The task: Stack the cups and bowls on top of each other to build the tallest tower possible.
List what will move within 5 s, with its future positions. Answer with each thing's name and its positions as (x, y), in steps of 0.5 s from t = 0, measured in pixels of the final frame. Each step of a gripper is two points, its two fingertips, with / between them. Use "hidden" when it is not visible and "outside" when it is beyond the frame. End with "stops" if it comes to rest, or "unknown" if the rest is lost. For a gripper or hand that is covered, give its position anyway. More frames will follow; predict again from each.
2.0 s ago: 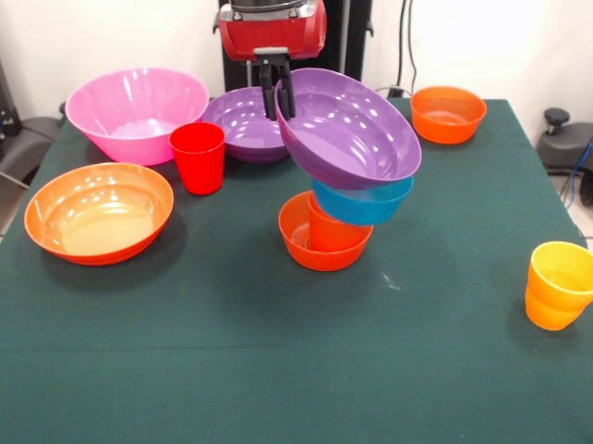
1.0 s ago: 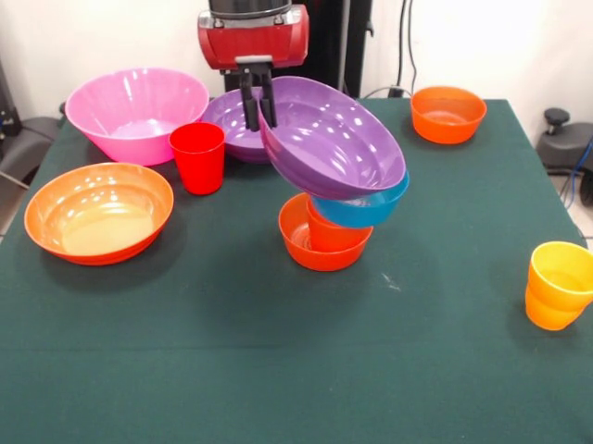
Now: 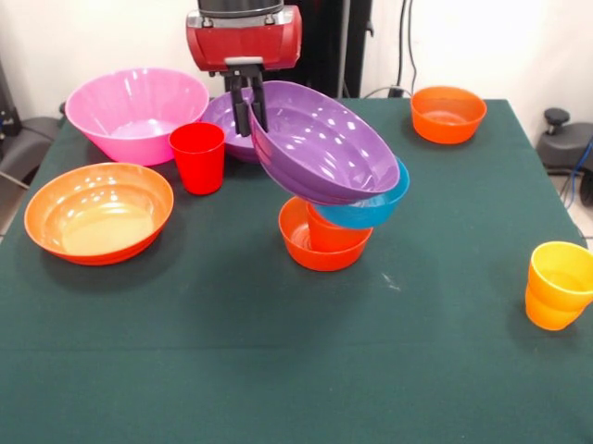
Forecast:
purple bowl: (324, 143) (315, 139) (311, 119) (316, 112) (329, 103) (355, 98) (376, 105) (377, 125) (363, 138) (362, 137) (365, 134)
gripper: (256, 133)/(256, 133) (247, 126)/(247, 126) (245, 111)/(245, 111) (244, 108)/(244, 108) (266, 94)/(266, 94) (293, 93)/(293, 93) (313, 108)/(313, 108) (310, 126)/(310, 126) (295, 137)/(295, 137) (299, 135)/(299, 135) (304, 133)/(304, 133)

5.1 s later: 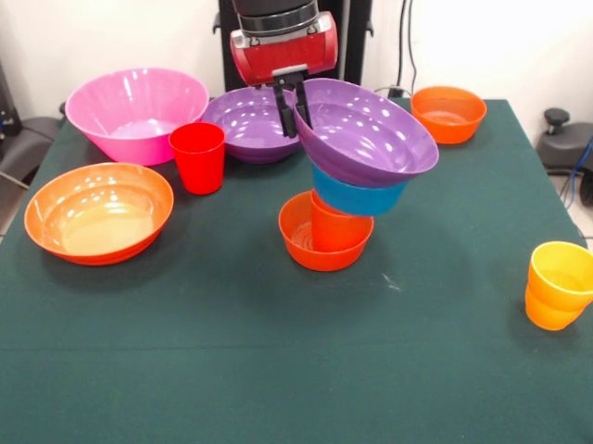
purple bowl: (366, 133) (383, 144) (390, 148) (386, 149) (377, 150) (372, 150) (353, 151) (340, 152) stops
blue bowl: (361, 176) (371, 183) (374, 185) (372, 186) (365, 187) (360, 187) (348, 188) (340, 189) stops
gripper: (304, 132)/(304, 132) (318, 144)/(318, 144) (328, 147)/(328, 147) (325, 147)/(325, 147) (311, 148)/(311, 148) (306, 148)/(306, 148) (288, 148)/(288, 148) (273, 147)/(273, 147) (272, 147)/(272, 147) (284, 141)/(248, 147) (285, 140)/(248, 146)

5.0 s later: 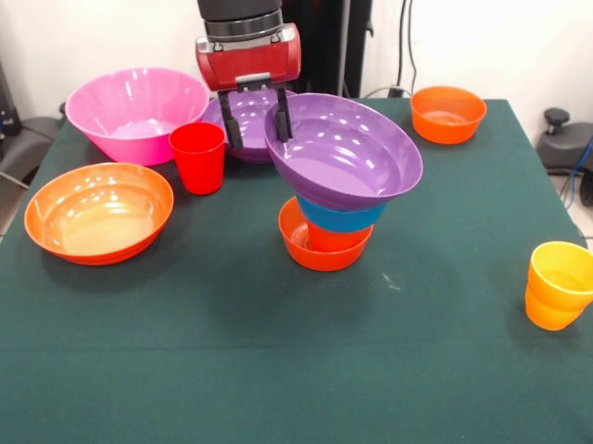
purple bowl: (344, 151) (332, 151) stops
gripper: (285, 140)/(248, 146) (282, 118)/(246, 124) (286, 97)/(250, 103) (294, 95)/(258, 102) (305, 76)/(268, 83) (269, 38)/(229, 43) (200, 20)/(160, 24) (183, 12)/(141, 16) (221, 37)/(181, 46) (264, 53)/(225, 65) (277, 64)/(238, 76)

